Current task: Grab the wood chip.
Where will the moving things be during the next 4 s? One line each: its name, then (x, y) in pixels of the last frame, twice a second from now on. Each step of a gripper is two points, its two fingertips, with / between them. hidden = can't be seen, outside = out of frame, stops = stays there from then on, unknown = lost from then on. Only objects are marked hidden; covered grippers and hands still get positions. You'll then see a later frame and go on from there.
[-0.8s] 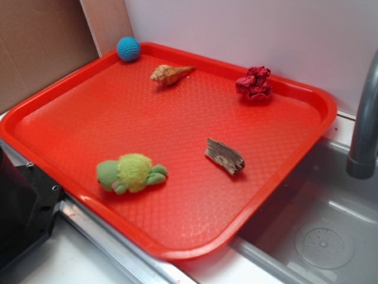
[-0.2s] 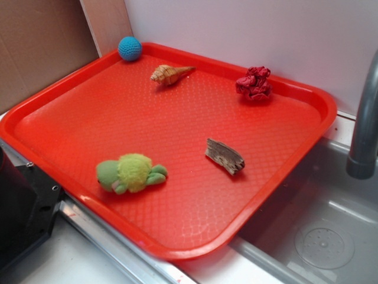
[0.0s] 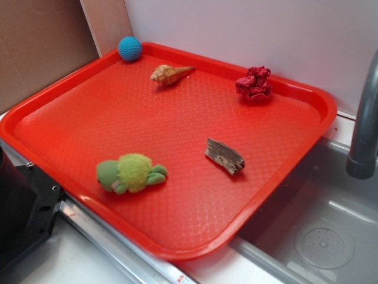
brown wood chip: (224, 156) (224, 156) (223, 155) (222, 154) (220, 154) (216, 154) (179, 113) (109, 31) hidden
robot's right gripper: outside (168, 74)/(231, 63) (193, 134)/(249, 126) (198, 167)/(252, 164) (202, 169)/(256, 168) (216, 173)/(249, 172) (182, 125)/(205, 125) (98, 5)/(118, 4) outside

